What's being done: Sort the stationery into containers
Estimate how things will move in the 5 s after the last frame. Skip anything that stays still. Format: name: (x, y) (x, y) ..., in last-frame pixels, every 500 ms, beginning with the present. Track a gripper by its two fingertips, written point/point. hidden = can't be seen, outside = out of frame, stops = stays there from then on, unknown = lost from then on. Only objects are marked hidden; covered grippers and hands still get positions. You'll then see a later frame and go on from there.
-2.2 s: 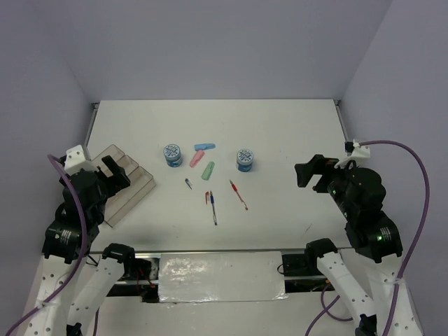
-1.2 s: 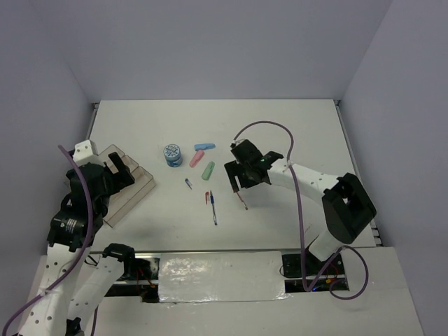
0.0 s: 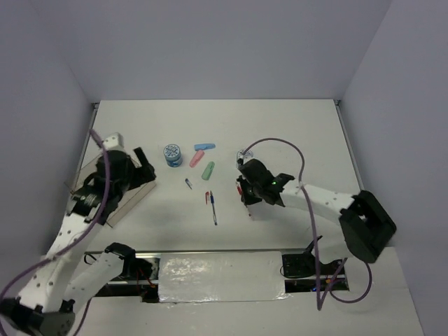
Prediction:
red pen: (244, 199) (257, 192) (265, 189) (266, 190) (266, 191) (262, 195) (239, 208) (216, 216) (209, 212) (208, 208) (207, 204)
red pen cap: (207, 197) (207, 197) (207, 197) (207, 197) (206, 197) (205, 199) hidden (204, 180) stops
robot's left gripper: (130, 176)/(154, 168) (180, 194)/(200, 191) (190, 196)/(209, 194) (192, 196)/(208, 194) (199, 196)/(207, 195) (205, 195)/(205, 195) (206, 189)/(206, 189) (202, 179)/(202, 179) stops
robot's right gripper: (243, 199)/(243, 199) (260, 184)/(260, 184) (266, 190)/(266, 190) (266, 191)/(266, 191) (266, 191)/(266, 191) (263, 195)/(263, 195) (242, 210)/(242, 210) (213, 219)/(213, 219) (207, 211)/(207, 211) (207, 207)/(207, 207) (208, 205)/(208, 205)

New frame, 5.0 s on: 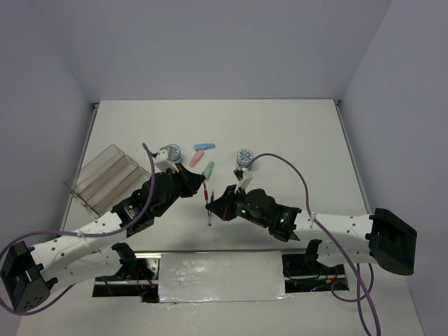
red pen: (207, 204) (207, 202) (207, 201) (207, 199) (208, 195) (210, 191) (209, 186) (207, 181) (206, 182) (198, 181) (188, 181)
red pen cap: (204, 180) (204, 182) (203, 183) (203, 182) (203, 178) (205, 175) (205, 168) (204, 163) (201, 166) (195, 165) (186, 165)
robot's left gripper: (203, 176)/(203, 176) (204, 179)/(204, 179) (203, 180)/(203, 180) (202, 178)/(202, 178) (203, 174)/(203, 174) (204, 172)/(204, 172) (190, 173)/(209, 170) (195, 173)/(210, 172) (208, 174)/(208, 174) (206, 174)/(206, 174) (165, 164)/(165, 164)
robot's right gripper: (208, 205)/(208, 205) (208, 201)/(208, 201) (207, 201)/(207, 201) (206, 199)/(206, 199) (209, 193)/(209, 193) (210, 190)/(210, 190) (207, 179)/(207, 179) (208, 180)/(208, 180) (205, 184)/(205, 184) (203, 193)/(212, 180) (223, 189)/(236, 175)

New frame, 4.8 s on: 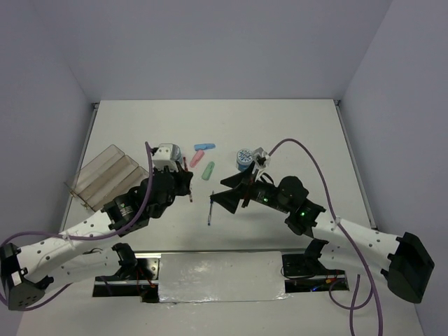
red pen: (188, 181) hidden hidden hidden hidden (135, 195) (135, 195) (135, 195) (135, 195) (135, 195) hidden
red pen cap: (186, 165) hidden hidden hidden hidden (141, 181) (141, 181) hidden hidden hidden hidden
blue pen: (211, 208) (211, 208) (211, 208) (211, 208) (211, 208) (211, 208) (215, 207) (220, 211) (228, 214) (240, 220) (243, 222)
robot's left gripper: (190, 172)/(190, 172) (131, 164)/(132, 164) (128, 167)/(128, 167) (128, 176)/(131, 177) (115, 173)/(138, 180) (104, 149)/(132, 145) (120, 162)/(145, 155) (120, 170)/(145, 162) (168, 180)/(188, 170) (175, 184)/(191, 172) (182, 183)/(195, 174)
robot's right gripper: (211, 195)/(221, 181) (230, 188)/(244, 174) (233, 193)/(248, 178) (232, 193)/(247, 179) (231, 194)/(246, 180) (207, 186)/(230, 184) (206, 203)/(220, 200) (213, 206)/(213, 206) (223, 207)/(223, 207) (237, 213)/(237, 213) (240, 217)/(240, 217)

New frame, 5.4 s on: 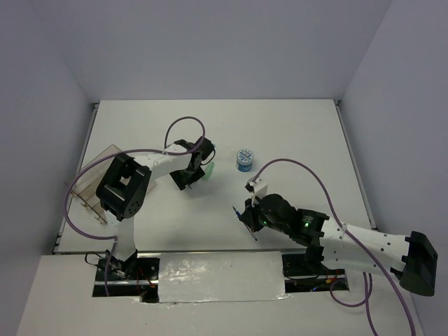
blue pen: (244, 223) (242, 224) (229, 225) (216, 222) (213, 217) (213, 216) (212, 216) (212, 215) (212, 213) (212, 209) (216, 201)
blue pen cap: (188, 183) (190, 184) (199, 187) (205, 189) (205, 189) (205, 187) (205, 187) (206, 189) (206, 191) (208, 189) (211, 184)
robot's left gripper: (182, 188)/(194, 180) (188, 185)/(188, 185) (193, 191)/(193, 191) (205, 188)/(205, 188) (205, 189)/(205, 189) (206, 187)/(206, 187) (206, 187)/(206, 187) (206, 189)/(206, 189) (207, 191)/(207, 191) (210, 191)/(210, 191) (212, 185)/(212, 185)
robot's right gripper: (241, 217)/(241, 217) (239, 218)/(239, 218) (230, 221)/(230, 221) (213, 215)/(213, 215) (210, 208)/(210, 208) (211, 208)/(211, 208) (210, 207)/(210, 207) (210, 207)/(210, 207) (210, 205)/(210, 205) (211, 201)/(211, 201) (215, 192)/(215, 192)

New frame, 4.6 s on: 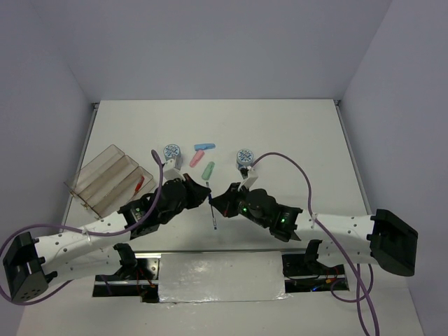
blue pen: (211, 208) (218, 200) (220, 197) (220, 200) (218, 195) (218, 188) (218, 187) (217, 191) stops
blue pen cap: (209, 189) (212, 183) (214, 182) (214, 184) (213, 180) (213, 174) stops
robot's left gripper: (210, 190)/(210, 190) (213, 185)/(213, 185) (215, 185)/(215, 185) (216, 185)/(216, 185) (211, 189)/(221, 188) (213, 188)/(230, 189) (187, 179)/(208, 177) (190, 160)/(211, 160) (199, 162)/(216, 162) (204, 163)/(216, 163) (212, 164)/(213, 164)
robot's right gripper: (211, 199)/(211, 199) (216, 192)/(216, 192) (218, 190)/(218, 190) (219, 191)/(219, 191) (217, 191)/(217, 191) (217, 182)/(217, 182) (217, 181)/(217, 181) (215, 184)/(215, 184) stops

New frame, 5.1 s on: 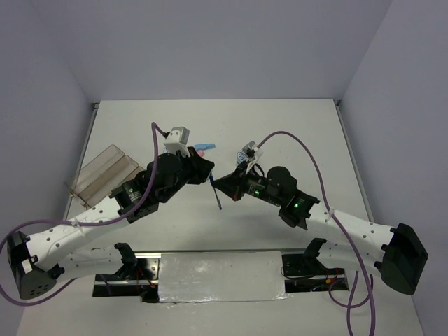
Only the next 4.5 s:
blue pen: (215, 190) (216, 189) (216, 186) (214, 185) (210, 181) (206, 177) (200, 172) (180, 162) hidden hidden
blue pen cap: (211, 176) (211, 175) (211, 172) (209, 171) hidden hidden (193, 155) (176, 146) hidden hidden
robot's left gripper: (212, 163)/(213, 163) (213, 163)/(214, 163) (212, 160)/(213, 160) (210, 160)/(211, 160) (209, 158)/(210, 158) (199, 157)/(219, 157) (205, 161)/(206, 161) (174, 148)/(175, 148) (133, 156)/(134, 157) (135, 168)/(137, 169)
robot's right gripper: (213, 182)/(213, 182) (213, 181)/(213, 181) (213, 177)/(213, 177) (211, 175)/(211, 175) (210, 175)/(210, 175) (203, 168)/(203, 168) (204, 168)/(204, 168) (213, 182)/(225, 166) (232, 192)/(245, 172) (232, 192)/(245, 173)

